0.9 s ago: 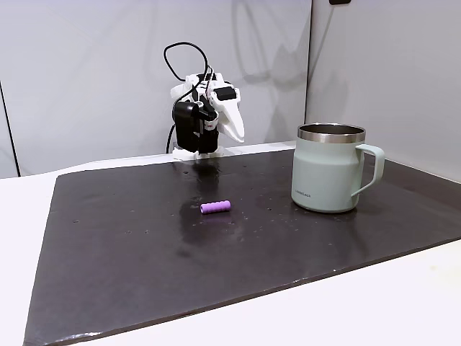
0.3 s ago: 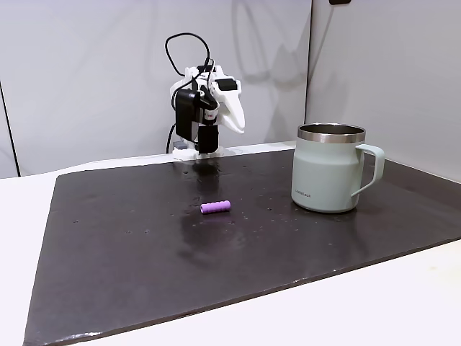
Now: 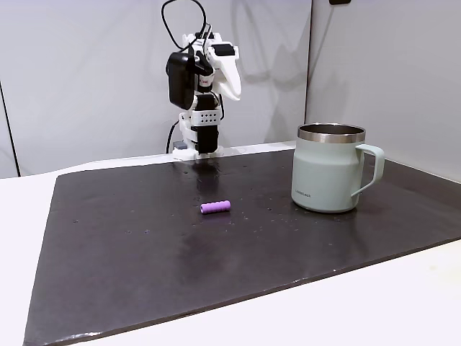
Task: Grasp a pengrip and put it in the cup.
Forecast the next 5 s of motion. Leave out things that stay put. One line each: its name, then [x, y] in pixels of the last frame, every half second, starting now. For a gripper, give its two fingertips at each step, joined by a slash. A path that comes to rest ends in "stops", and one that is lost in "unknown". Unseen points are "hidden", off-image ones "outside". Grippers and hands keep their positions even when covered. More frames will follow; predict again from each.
purple pen grip: [215, 207] [215, 207] [215, 207] [215, 207] [215, 207] [214, 205] [212, 201] [210, 196] [207, 118] [223, 79] [265, 81]
white robot gripper: [238, 94]/[238, 99] [236, 74]/[234, 84] [226, 92]/[222, 101] [225, 146]/[218, 147] [220, 179]/[212, 174] [216, 200]/[208, 192] [213, 201]/[207, 194] [210, 201]/[206, 195] [208, 120]/[205, 115] [223, 79]/[216, 79] [265, 81]/[258, 80]

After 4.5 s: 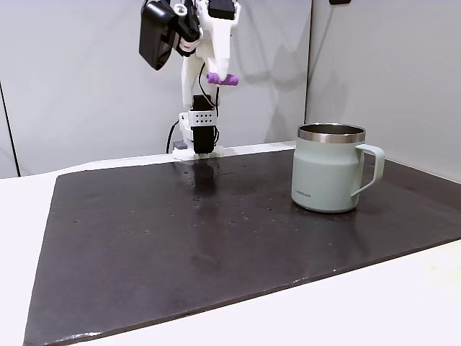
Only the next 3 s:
purple pen grip: [223, 79] [265, 81] [306, 82] [340, 83] hidden hidden hidden
white robot gripper: [223, 79]/[216, 79] [265, 81]/[258, 80] [308, 82]/[299, 82] [344, 79]/[333, 83] [352, 60]/[334, 80] [361, 41]/[336, 77] [366, 30]/[336, 75]

